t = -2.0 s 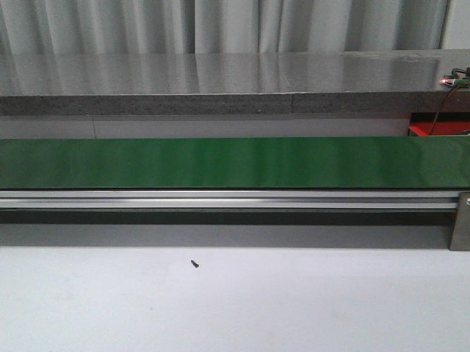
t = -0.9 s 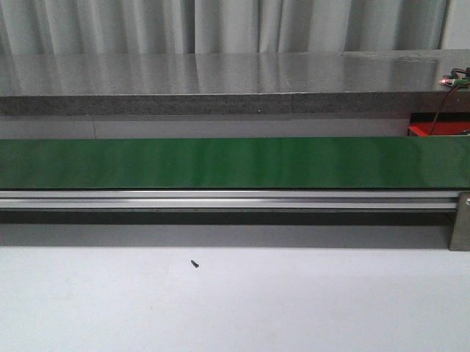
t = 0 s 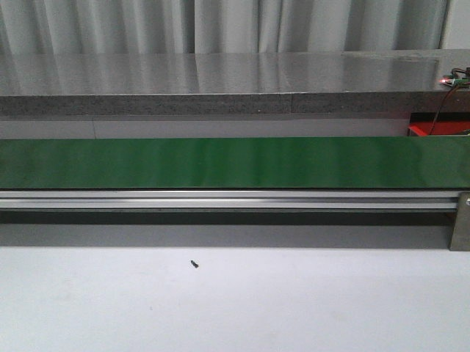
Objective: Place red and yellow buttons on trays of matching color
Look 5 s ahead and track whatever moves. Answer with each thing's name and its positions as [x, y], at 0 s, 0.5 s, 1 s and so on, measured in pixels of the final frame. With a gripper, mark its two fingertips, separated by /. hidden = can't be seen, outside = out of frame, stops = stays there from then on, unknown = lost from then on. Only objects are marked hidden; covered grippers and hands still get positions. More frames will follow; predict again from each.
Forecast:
yellow push button: hidden [0, 144] [3, 138] [15, 137] [32, 137] [50, 137] [69, 137] [91, 136] [113, 136] [135, 136] [155, 136]
robot's right gripper: outside outside outside outside outside outside outside outside outside outside [346, 6]/[365, 12]

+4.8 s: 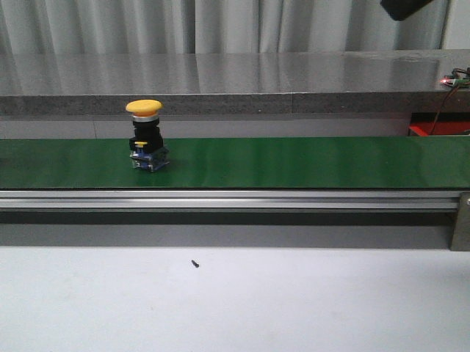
yellow push button: [148, 136] [166, 136] [185, 136] [204, 136] [219, 136] [262, 73] [351, 3] hidden hidden hidden hidden
yellow push button: hidden hidden [7, 135] [20, 135] [37, 135] [55, 135] [73, 135] [90, 135] [108, 134] [126, 134] [144, 134]
robot's right gripper: [401, 12]/[401, 12] outside/[308, 10] [218, 68]/[255, 75] [186, 115]/[222, 116] [199, 121]/[221, 121] [208, 77]/[230, 78] outside outside outside outside outside

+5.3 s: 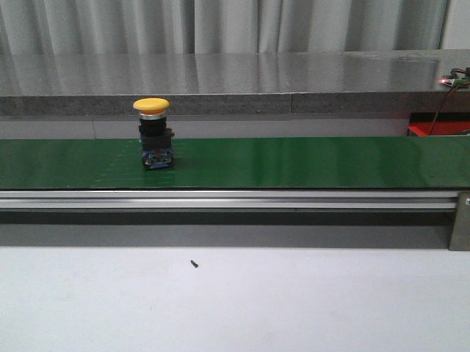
yellow push button: [155, 134] [175, 134] [192, 134] [211, 133] [229, 133] [246, 133] [261, 134] [272, 135] [292, 108] hidden hidden
robot's right gripper: outside outside [440, 25]/[468, 22] [341, 88]/[363, 80] [287, 109]/[310, 103] [274, 128]/[297, 124] [265, 145]/[288, 140] [269, 146]/[284, 143] [279, 121]/[295, 120] [388, 71]/[411, 77] outside

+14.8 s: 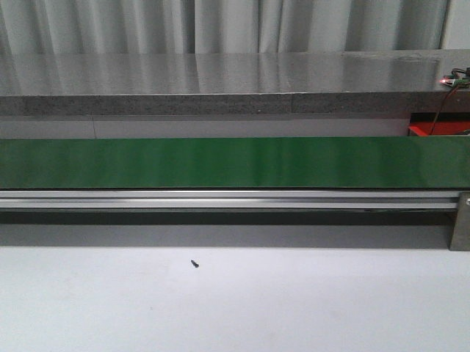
yellow push button: hidden hidden hidden [0, 143] [5, 141] [18, 139] [36, 139] [54, 139] [75, 139] [95, 139] [109, 139]
robot's right gripper: outside outside outside outside outside outside outside outside outside outside [454, 43]/[454, 43]

